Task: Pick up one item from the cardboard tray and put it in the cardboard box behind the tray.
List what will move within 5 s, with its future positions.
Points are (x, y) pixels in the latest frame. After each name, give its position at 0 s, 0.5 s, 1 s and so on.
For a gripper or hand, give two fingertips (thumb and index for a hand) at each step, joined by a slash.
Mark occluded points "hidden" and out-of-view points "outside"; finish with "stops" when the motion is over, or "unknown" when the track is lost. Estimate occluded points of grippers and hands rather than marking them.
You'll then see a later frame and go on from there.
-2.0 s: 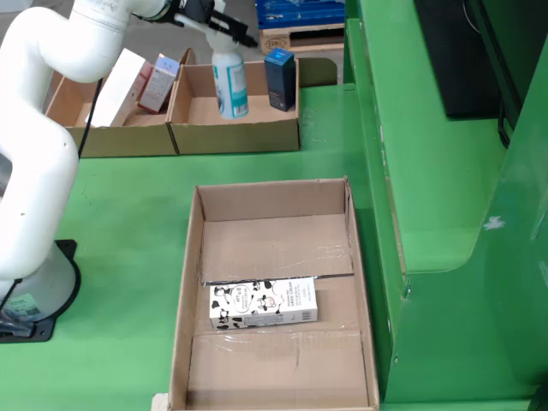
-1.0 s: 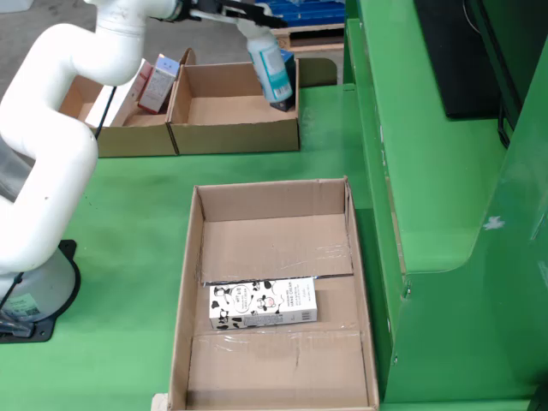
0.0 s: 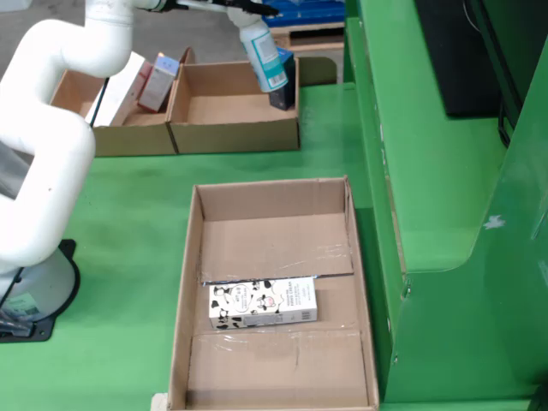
white and teal bottle: (261, 50) (261, 51) (256, 50) (247, 48) (237, 46) (232, 49) (233, 59) (235, 65) (235, 66) (235, 65) (235, 70)
black and white robot hand: (237, 11)/(279, 13) (237, 12)/(279, 14) (231, 13)/(273, 14) (222, 13)/(263, 13) (212, 13)/(252, 11) (207, 18)/(246, 14) (209, 28)/(248, 26) (211, 34)/(249, 33) (211, 34)/(249, 33) (211, 34)/(250, 33) (212, 40)/(251, 38)
robot's right gripper: (262, 17)/(277, 19) (261, 17)/(277, 18) (259, 16)/(274, 17) (241, 19)/(257, 18) (230, 17)/(247, 15) (227, 16)/(244, 13) (232, 36)/(248, 33) (232, 38)/(248, 35) stops

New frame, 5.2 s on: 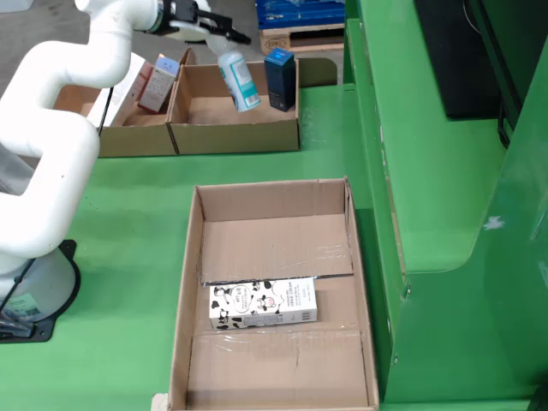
white and teal bottle: (235, 73) (236, 80) (236, 80) (240, 88) (243, 95) (244, 96) (244, 96) (244, 96) (244, 99) (232, 113) (223, 120)
black and white robot hand: (212, 43)/(251, 41) (213, 51)/(252, 50) (213, 51)/(252, 51) (217, 62)/(255, 62) (221, 72)/(258, 73) (222, 74)/(259, 75) (222, 74)/(259, 75) (222, 74)/(259, 75) (221, 74)/(260, 75) (222, 78)/(262, 72) (220, 79)/(263, 68)
robot's right gripper: (234, 47)/(250, 44) (235, 56)/(251, 53) (235, 56)/(251, 53) (236, 60)/(252, 57) (243, 77)/(259, 74) (243, 80)/(259, 77) (243, 80)/(259, 77) (243, 80)/(259, 77) (235, 80)/(262, 74) (225, 79)/(262, 71) (223, 79)/(262, 70)

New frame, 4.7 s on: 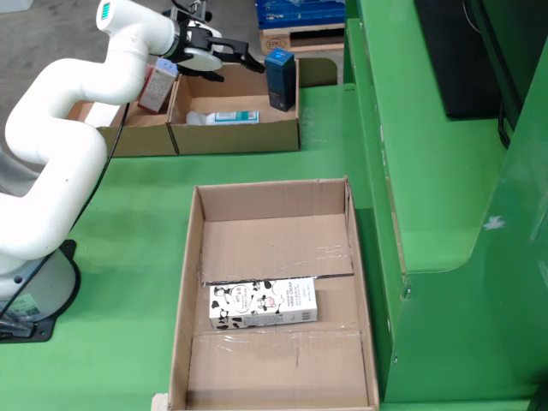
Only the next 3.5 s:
black and white robot hand: (223, 80)/(264, 69) (218, 79)/(263, 68) (218, 79)/(263, 68) (219, 79)/(264, 67) (224, 78)/(270, 64) (236, 78)/(283, 60) (259, 78)/(306, 54) (273, 79)/(319, 51)
robot's right gripper: (223, 79)/(262, 70) (223, 79)/(262, 70) (223, 79)/(262, 70) (223, 79)/(262, 70) (228, 75)/(267, 67) (244, 77)/(284, 63) (271, 78)/(311, 55) (287, 84)/(327, 64)

